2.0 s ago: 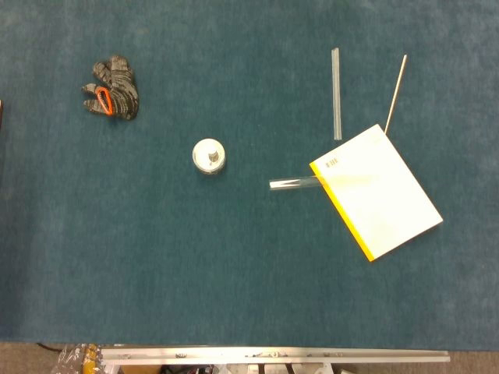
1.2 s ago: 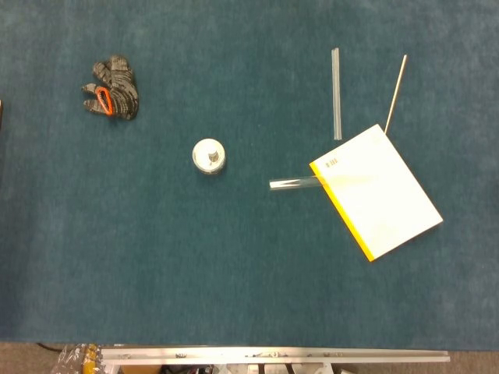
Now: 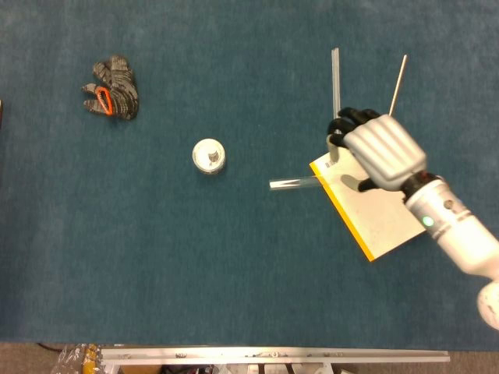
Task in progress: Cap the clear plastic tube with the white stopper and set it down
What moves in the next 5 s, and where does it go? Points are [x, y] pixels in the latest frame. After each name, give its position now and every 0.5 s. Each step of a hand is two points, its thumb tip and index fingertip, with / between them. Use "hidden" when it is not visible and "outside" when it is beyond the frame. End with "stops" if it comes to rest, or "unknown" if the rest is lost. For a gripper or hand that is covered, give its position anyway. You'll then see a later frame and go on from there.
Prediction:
clear plastic test tube: [321, 182] [321, 182] [321, 182] [321, 182] [319, 182] [317, 182] [323, 174] [352, 146] [403, 115] [451, 98] [463, 99]
left robot hand: outside outside outside outside outside outside outside [24, 178]/[33, 154] [88, 168]/[102, 145] [159, 164]/[175, 143] [190, 157]/[205, 138]
right robot hand: [343, 178]/[334, 160] [331, 189]/[320, 172] [329, 189]/[319, 175] [323, 189]/[314, 175] [320, 189]/[312, 176] [318, 187]/[310, 176] [322, 181]/[315, 169] [349, 155]/[343, 141] [398, 125]/[393, 109] [442, 108]/[440, 90] [455, 108]/[451, 92]

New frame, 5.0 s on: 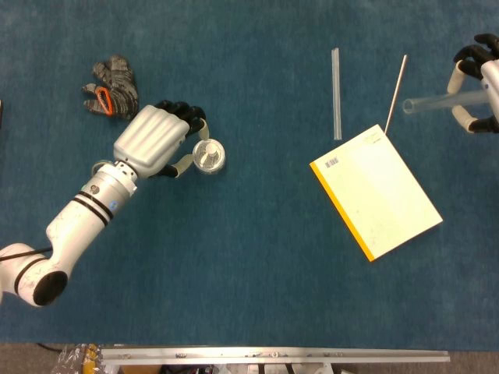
clear plastic test tube: [463, 99] [473, 98] [478, 97] [481, 97] [483, 98] [486, 97] [473, 97] [392, 106] [315, 119] [268, 120] [241, 111]
white stopper: [211, 151] [211, 151] [211, 151] [211, 151] [211, 151] [211, 151] [203, 143] [161, 115] [134, 90] [119, 72] [132, 79]
left robot hand: [190, 157]/[205, 138] [207, 156]/[219, 142] [207, 157]/[221, 141] [207, 156]/[219, 140] [206, 156]/[216, 142] [207, 157]/[216, 145] [200, 148]/[208, 136] [159, 122]/[167, 109] [130, 99]/[138, 83] [116, 82]/[123, 65] [129, 89]/[136, 72]
right robot hand: [455, 108]/[451, 92] [463, 108]/[461, 90] [469, 106]/[466, 90] [472, 106]/[470, 90] [473, 106]/[471, 90] [476, 106]/[474, 90] [462, 106]/[460, 90] [391, 115]/[387, 98] [319, 127]/[313, 112] [271, 129]/[267, 113] [244, 119]/[241, 104]

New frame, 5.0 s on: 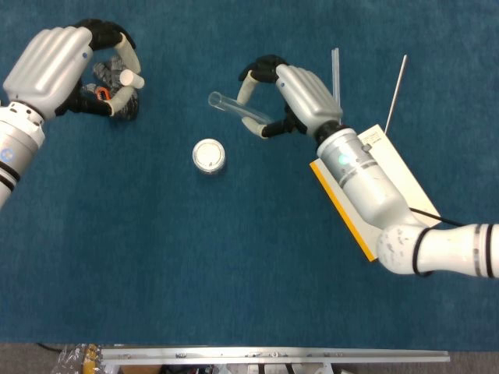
clear plastic test tube: [241, 111] [216, 105] [204, 108] [197, 110] [197, 110] [197, 111] [198, 111] [196, 109] [224, 106] [282, 113] [329, 141]
white stopper: [132, 79] [151, 80] [160, 85] [167, 91] [168, 91] [168, 95] [173, 96] [168, 93] [186, 96] [235, 111] [280, 153]
left robot hand: [129, 89]/[136, 72] [148, 90]/[156, 73] [158, 94]/[165, 77] [165, 100]/[172, 84] [164, 100]/[171, 83] [165, 103]/[172, 87] [172, 104]/[179, 89] [165, 101]/[179, 76] [137, 97]/[155, 57] [92, 88]/[110, 43] [67, 96]/[82, 52]
right robot hand: [244, 119]/[241, 104] [221, 115]/[218, 99] [208, 118]/[205, 103] [200, 120]/[198, 104] [202, 121]/[200, 106] [200, 122]/[198, 107] [198, 121]/[196, 105] [199, 118]/[196, 104] [228, 114]/[224, 98] [287, 120]/[283, 105] [335, 147]/[330, 134]

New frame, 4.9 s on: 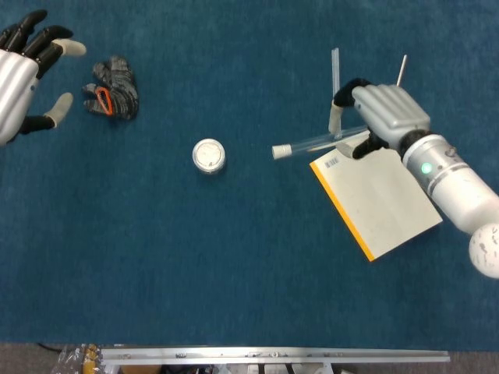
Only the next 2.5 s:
clear plastic test tube: [331, 139] [320, 147] [314, 152] stops
white stopper: [281, 151] [272, 162] [265, 169] stops
thin translucent tube: [336, 93] [336, 93] [334, 94] [329, 97] [326, 100] [326, 100]
left robot hand: [69, 95]/[84, 51] [60, 98]/[75, 53] [56, 99]/[70, 55] [48, 103]/[62, 57] [37, 108]/[50, 61] outside
right robot hand: [338, 145]/[334, 132] [322, 153]/[318, 141] [312, 157]/[301, 130] [336, 141]/[315, 87] [372, 119]/[353, 59] outside

